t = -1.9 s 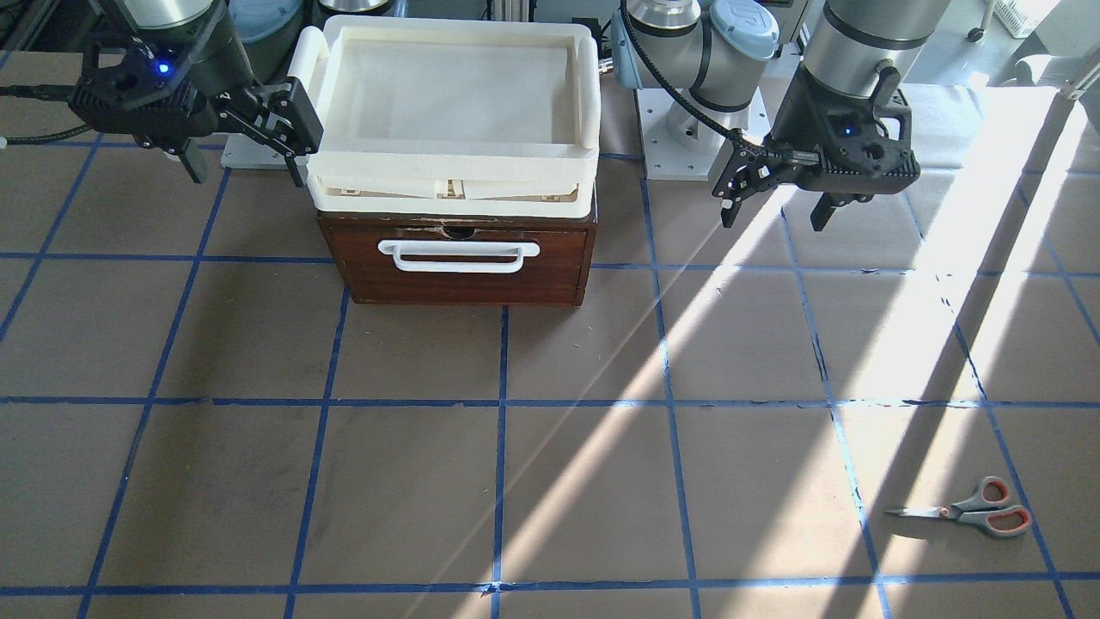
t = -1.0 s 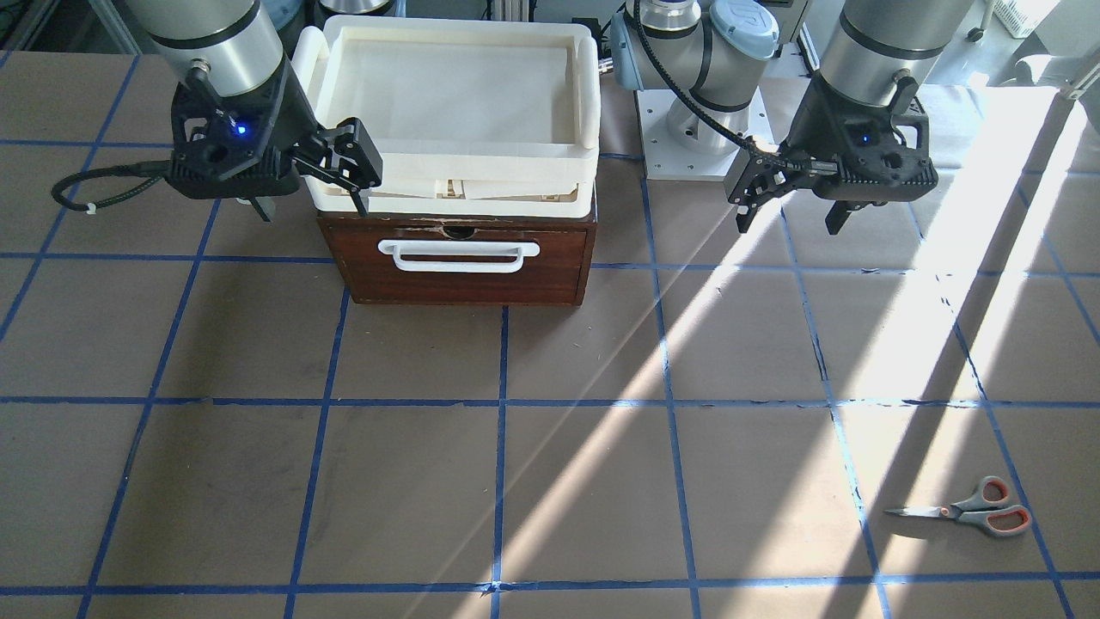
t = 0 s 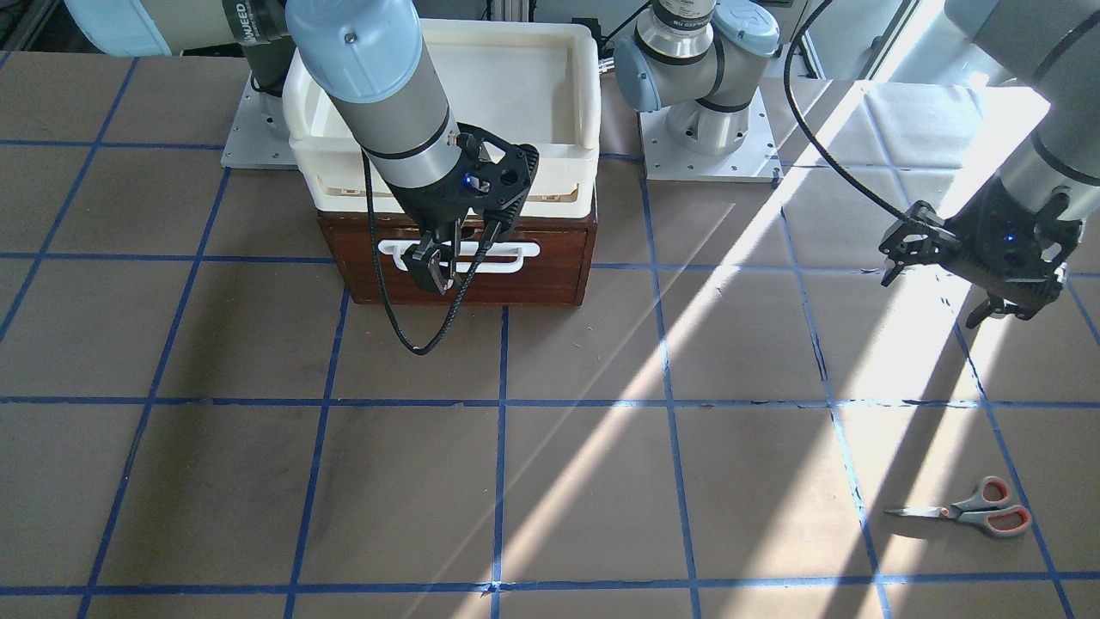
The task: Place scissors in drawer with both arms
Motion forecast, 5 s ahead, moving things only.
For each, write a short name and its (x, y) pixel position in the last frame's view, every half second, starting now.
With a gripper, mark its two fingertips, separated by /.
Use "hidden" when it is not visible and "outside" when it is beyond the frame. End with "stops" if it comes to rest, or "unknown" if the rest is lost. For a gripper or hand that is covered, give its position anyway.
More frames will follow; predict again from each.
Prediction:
wooden drawer with white handle: (459, 230) (459, 230) (459, 230) (459, 230) (459, 231) (458, 234) (457, 237) (456, 249) (454, 262) (453, 277) (451, 295)
robot's left gripper: (962, 321)/(885, 283) (984, 373)/(920, 321) (1002, 430)/(952, 370) (1012, 476)/(971, 413) (994, 513)/(963, 450) (983, 536)/(955, 473) (973, 545)/(947, 483) (967, 541)/(946, 489) (959, 528)/(950, 503) (966, 527)/(956, 502) (957, 523)/(948, 496)
robot's right gripper: (484, 216)/(456, 282) (459, 243)/(455, 311) (451, 251)/(460, 314) (450, 248)/(459, 310) (452, 248)/(457, 309) (455, 259)/(459, 314) (457, 277)/(462, 320) (448, 301)/(455, 340) (449, 330)/(456, 370) (440, 355)/(447, 397) (439, 379)/(446, 420)

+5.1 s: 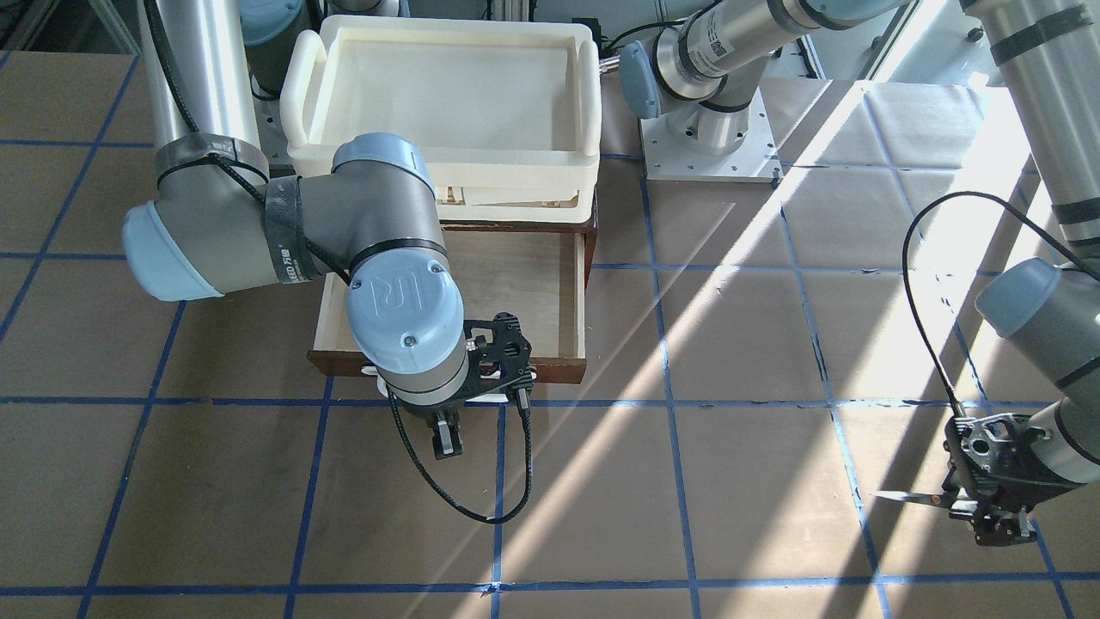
orange and grey scissors: (962, 499) (905, 470) (845, 440) (750, 399) (650, 359) (552, 321) (536, 318) (520, 314) (509, 314) (508, 321) (507, 329)
robot's left gripper: (952, 520)/(942, 493) (905, 496)/(896, 467) (844, 458)/(835, 428) (744, 421)/(740, 391) (610, 372)/(614, 344) (536, 338)/(543, 313) (495, 323)/(503, 299) (494, 322)/(502, 298) (493, 325)/(501, 302) (487, 326)/(498, 285) (502, 306)/(488, 252)
robot's right gripper: (440, 386)/(447, 427) (434, 406)/(441, 450) (414, 381)/(419, 443) (348, 284)/(325, 351) (316, 164)/(254, 217) (320, 130)/(233, 156) (326, 127)/(232, 123) (330, 132)/(238, 126) stops

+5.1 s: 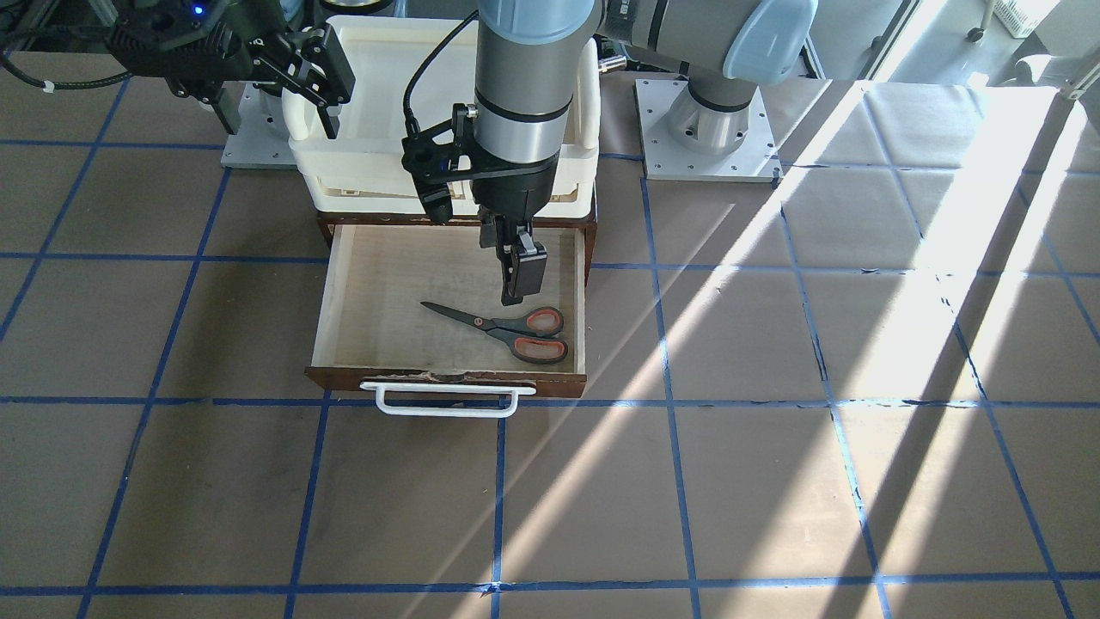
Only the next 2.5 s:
robot's left gripper: (512, 302)/(490, 249) (641, 291)/(558, 260) (752, 292)/(666, 286) (824, 273)/(742, 278) (823, 236)/(743, 241) (817, 226)/(738, 231)

